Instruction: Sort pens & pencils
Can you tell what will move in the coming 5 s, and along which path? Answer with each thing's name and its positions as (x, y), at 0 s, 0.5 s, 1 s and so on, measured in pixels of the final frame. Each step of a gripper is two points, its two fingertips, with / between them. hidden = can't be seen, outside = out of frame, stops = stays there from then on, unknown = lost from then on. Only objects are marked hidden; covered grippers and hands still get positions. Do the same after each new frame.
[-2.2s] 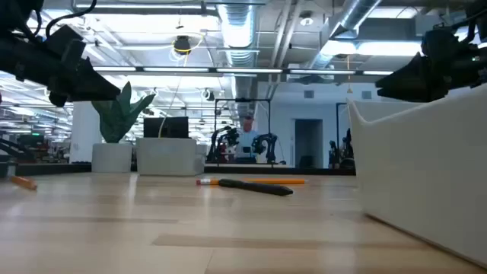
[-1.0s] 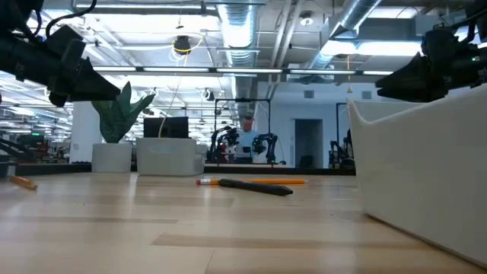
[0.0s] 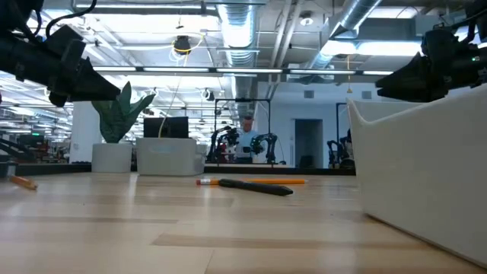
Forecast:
robot's right gripper: (376, 86)/(377, 94) (376, 86)/(377, 94) (376, 86)/(377, 94) (374, 62)/(375, 74) (374, 59)/(375, 76) (378, 33)/(375, 54) (366, 10)/(359, 29) (391, 33)/(372, 54) (464, 18)/(427, 60) (464, 78)/(431, 107) outside/(451, 168)

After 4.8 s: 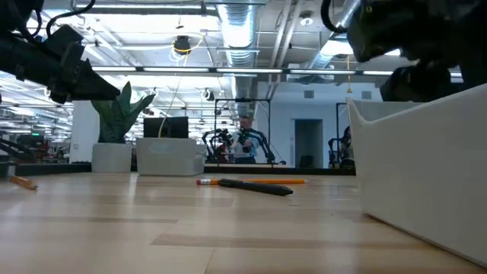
white plastic bin: (430, 171) (430, 171) (428, 162) (422, 140) (421, 139) (426, 152) (424, 146) (426, 152) stops
robot's right gripper: (485, 133)/(445, 149) (485, 165)/(448, 172) (473, 166)/(457, 169) (464, 166)/(459, 167) (461, 165)/(458, 166) (461, 165)/(456, 166) (461, 165)/(455, 166) (458, 164)/(453, 166) stops

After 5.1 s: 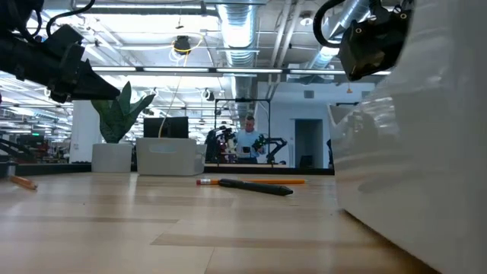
white plastic bin: (425, 152) (422, 151) (422, 153) (422, 152) (418, 149) (415, 146) (413, 145) (409, 141) (404, 133) (390, 96) (349, 58)
robot's right gripper: (454, 165)/(453, 165) (449, 165)/(448, 165) (430, 161)/(424, 163) (426, 161)/(424, 162) (422, 162)/(421, 162) (420, 162)/(420, 162) (420, 162)/(420, 162) (408, 162)/(408, 162) (401, 162)/(401, 162) (365, 129)/(365, 129) (303, 89)/(303, 89)

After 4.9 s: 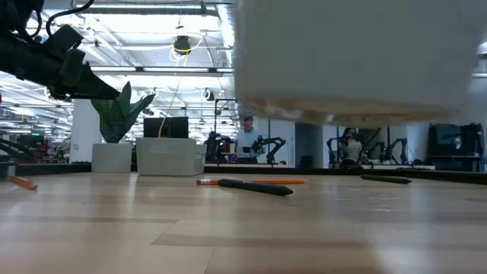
white plastic bin: (358, 55) (312, 69) (266, 82) (241, 92) (240, 137) (243, 146) (235, 152) stops
robot's right gripper: (318, 96)/(318, 97) (270, 76)/(270, 77) (255, 84)/(255, 84) (255, 84)/(255, 84) (253, 124)/(253, 124) (254, 138)/(254, 138) (246, 149)/(246, 148) (244, 150)/(244, 150) stops

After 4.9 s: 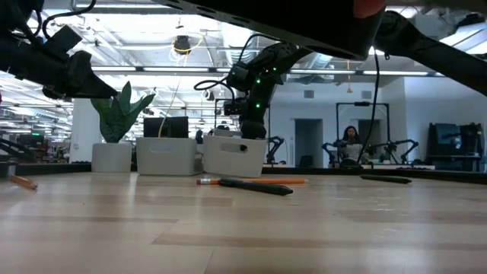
robot's right gripper: (241, 149)/(241, 148) (241, 149)/(240, 147) (240, 149)/(239, 146) (240, 149)/(239, 146) (240, 150)/(239, 144) (244, 151)/(244, 146) (249, 152)/(250, 147) (253, 153)/(256, 148) (257, 154)/(260, 149) (248, 136)/(252, 132) (243, 83)/(249, 82)

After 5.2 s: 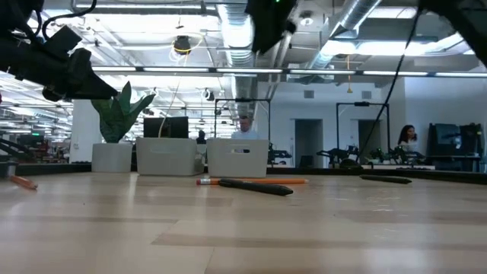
robot's right gripper: (253, 53)/(260, 54) (308, 6)/(314, 11) outside outside (373, 7)/(383, 12) (376, 49)/(387, 54) (339, 57)/(346, 68) (334, 57)/(341, 69) (332, 54)/(338, 66) (332, 71)/(339, 80) (342, 76)/(345, 88)

